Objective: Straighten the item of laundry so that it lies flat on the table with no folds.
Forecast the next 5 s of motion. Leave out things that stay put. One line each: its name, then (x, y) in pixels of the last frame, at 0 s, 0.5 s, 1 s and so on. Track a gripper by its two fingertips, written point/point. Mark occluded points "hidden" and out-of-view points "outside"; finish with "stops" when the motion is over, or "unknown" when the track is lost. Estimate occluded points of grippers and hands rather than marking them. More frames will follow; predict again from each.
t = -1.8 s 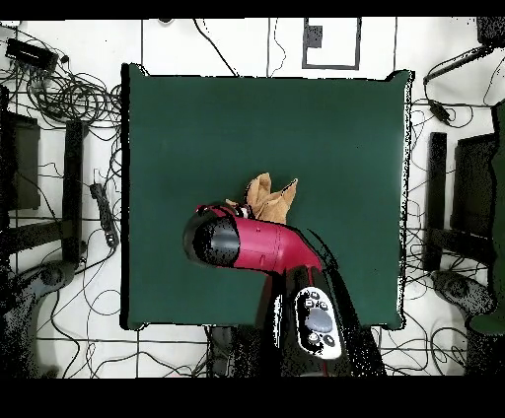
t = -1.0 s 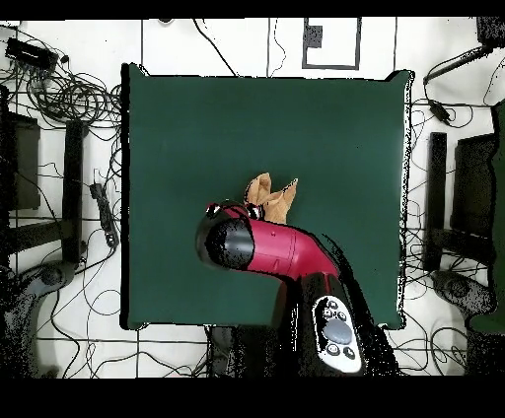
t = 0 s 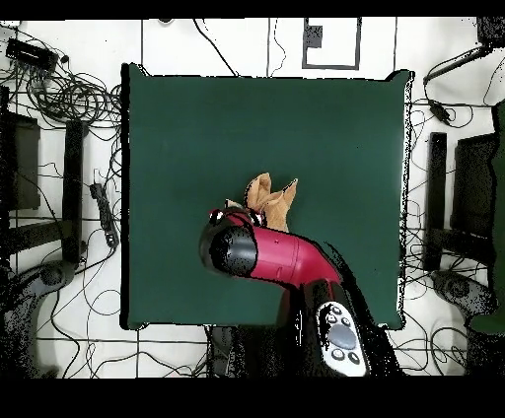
gripper: (234, 212)/(251, 214) (251, 230)/(268, 232) (250, 235)/(267, 237) (255, 238)/(275, 241) (273, 224)/(294, 228) (253, 215)/(273, 216) (235, 208)/(255, 209) (214, 201)/(232, 201) (214, 203)/(231, 203) (235, 215)/(251, 216) (237, 211)/(252, 212)

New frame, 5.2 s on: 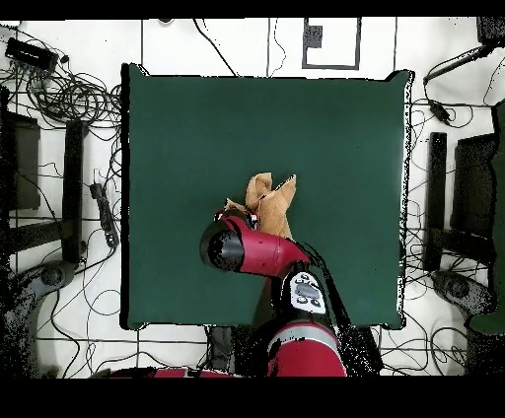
tan towel: (264, 223) (264, 223) (264, 223) (264, 223) (263, 223) (263, 223) (262, 221) (259, 217) (252, 213) (243, 211) (234, 209)
gripper: (236, 211)/(251, 212) (237, 211)/(251, 212) (236, 211)/(251, 212) (236, 211)/(251, 212) (243, 211)/(244, 211) (244, 209)/(244, 209) (238, 205)/(238, 205) (232, 199)/(232, 199) (215, 192)/(215, 192) (201, 191)/(201, 191) (190, 187)/(190, 187)

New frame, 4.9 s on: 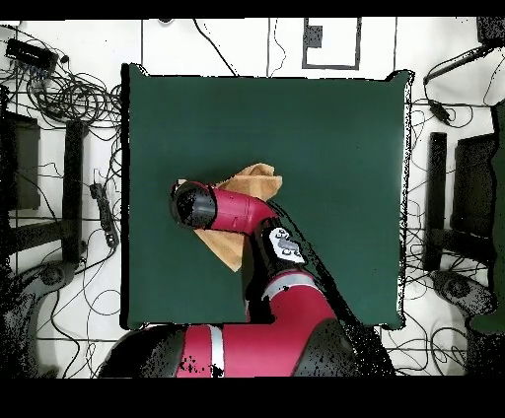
tan towel: (236, 210) (220, 206) (198, 193) (193, 192) (196, 193) (206, 197) (206, 197) (198, 197) stops
gripper: (196, 190)/(196, 190) (182, 185)/(182, 185) (149, 185)/(149, 185) (126, 187)/(137, 188) (132, 185)/(147, 187) (148, 190)/(164, 193) (153, 203)/(170, 207) (143, 207)/(161, 213) (123, 213)/(141, 217) (114, 226)/(133, 228) (191, 221)/(209, 226)

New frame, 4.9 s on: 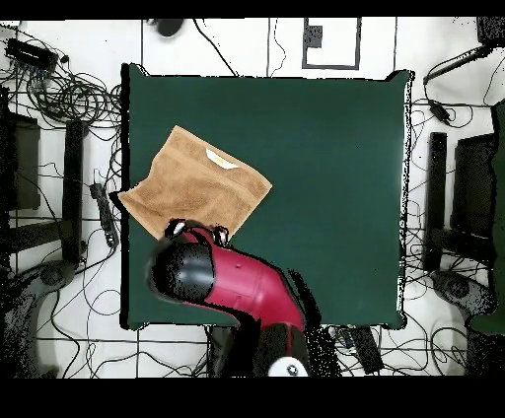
gripper: (196, 221)/(214, 226) (224, 229)/(242, 234) (258, 228)/(275, 235) (294, 230)/(310, 238) (278, 222)/(293, 228) (261, 223)/(276, 229) (263, 216)/(279, 221) (260, 196)/(276, 201) (233, 193)/(248, 196) (240, 191)/(254, 194) (258, 185)/(273, 189)

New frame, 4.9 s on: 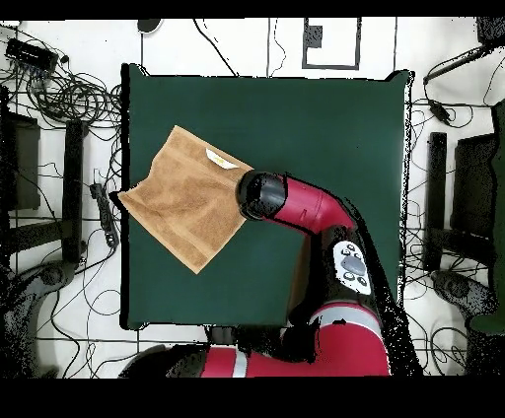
tan towel: (196, 197) (196, 197) (196, 196) (196, 196) (196, 195) (196, 195) (197, 195) (204, 193) (218, 189) (231, 187) (244, 186)
gripper: (255, 187)/(270, 191) (258, 178)/(272, 182) (256, 175)/(269, 179) (256, 174)/(270, 179) (258, 173)/(258, 173) (258, 173)/(258, 173) (258, 173)/(258, 173) (267, 174)/(267, 174) (288, 173)/(288, 173) (300, 174)/(300, 174) (314, 174)/(314, 174)

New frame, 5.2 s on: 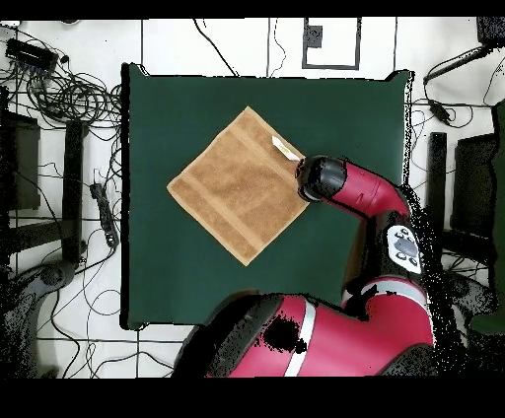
gripper: (318, 174)/(318, 174) (328, 169)/(331, 171) (341, 166)/(356, 170) (363, 162)/(379, 167) (345, 181)/(359, 189) (329, 193)/(341, 204) (327, 173)/(339, 184) (330, 158)/(343, 168) (350, 153)/(364, 163) (355, 150)/(370, 160) (352, 149)/(366, 158)

